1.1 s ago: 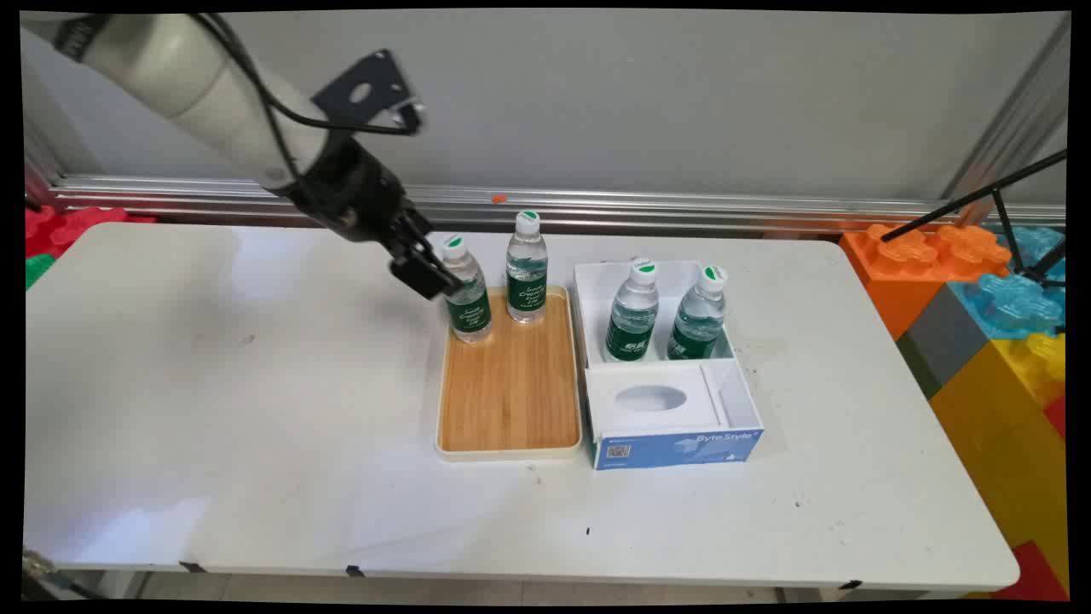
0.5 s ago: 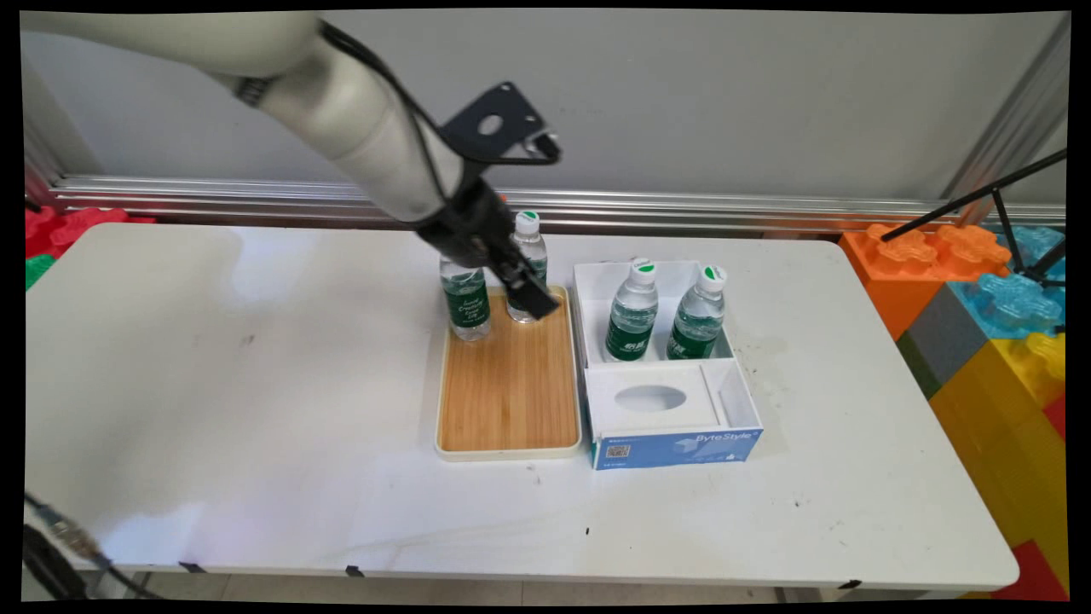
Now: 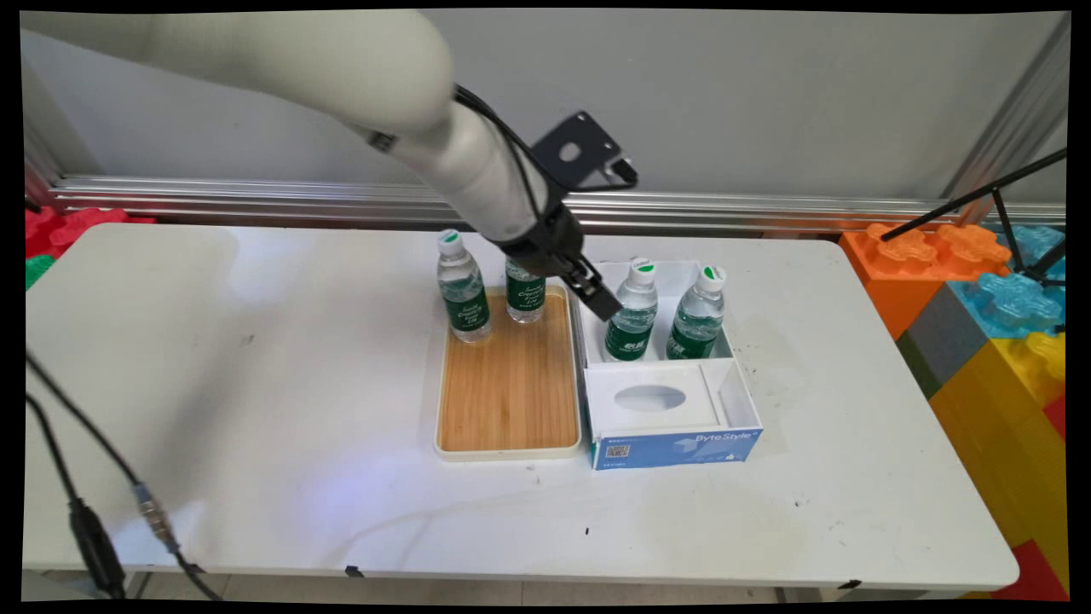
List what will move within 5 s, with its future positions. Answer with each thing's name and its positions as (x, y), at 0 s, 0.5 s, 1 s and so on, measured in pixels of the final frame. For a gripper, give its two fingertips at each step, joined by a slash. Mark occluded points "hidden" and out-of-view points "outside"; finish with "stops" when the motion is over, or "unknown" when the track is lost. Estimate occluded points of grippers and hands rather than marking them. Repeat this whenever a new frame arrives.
water bottle with green label: (632, 316) (633, 315) (634, 314) (632, 316) (632, 316) (632, 316) (633, 315) (633, 314) (634, 312) (636, 306) (640, 290)
black robot gripper: (612, 317)/(619, 304) (637, 332)/(643, 311) (651, 344)/(657, 317) (653, 337)/(658, 311) (655, 319)/(658, 297) (644, 327)/(652, 303) (642, 331)/(651, 308) (644, 334)/(653, 312) (646, 337)/(656, 316) (649, 330)/(658, 310) (654, 313)/(663, 293)

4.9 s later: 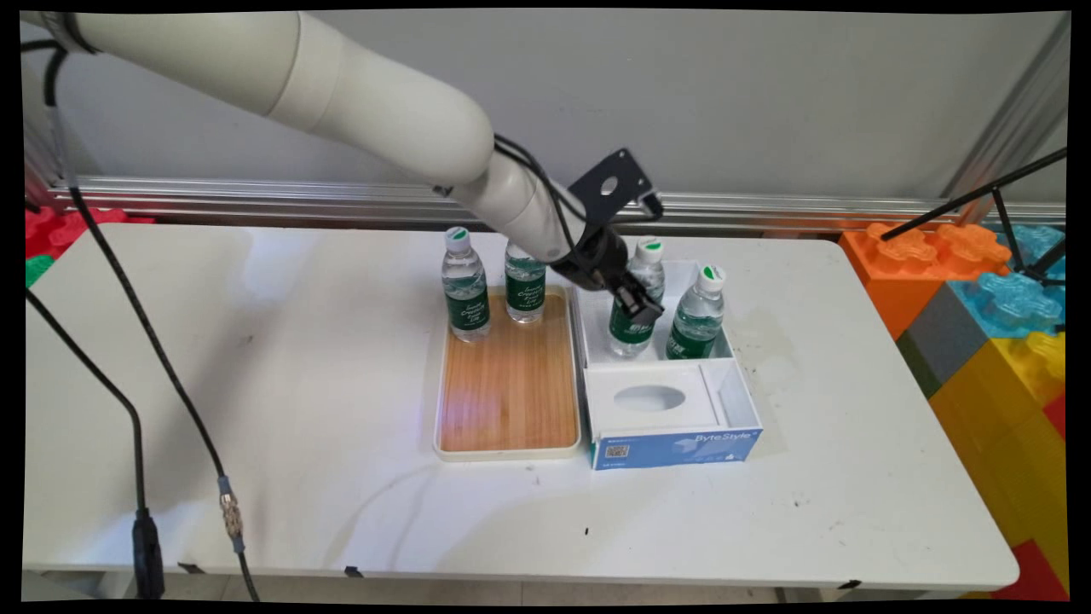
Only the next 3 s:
water bottle with green label: (638, 300) (641, 263) (597, 237) (548, 259) (533, 293) (535, 311) (535, 317)
black robot gripper: (651, 322)/(660, 302) (657, 287)/(667, 270) (610, 264)/(624, 249) (557, 285)/(573, 269) (539, 316)/(556, 300) (540, 335)/(558, 317) (539, 345)/(559, 326)

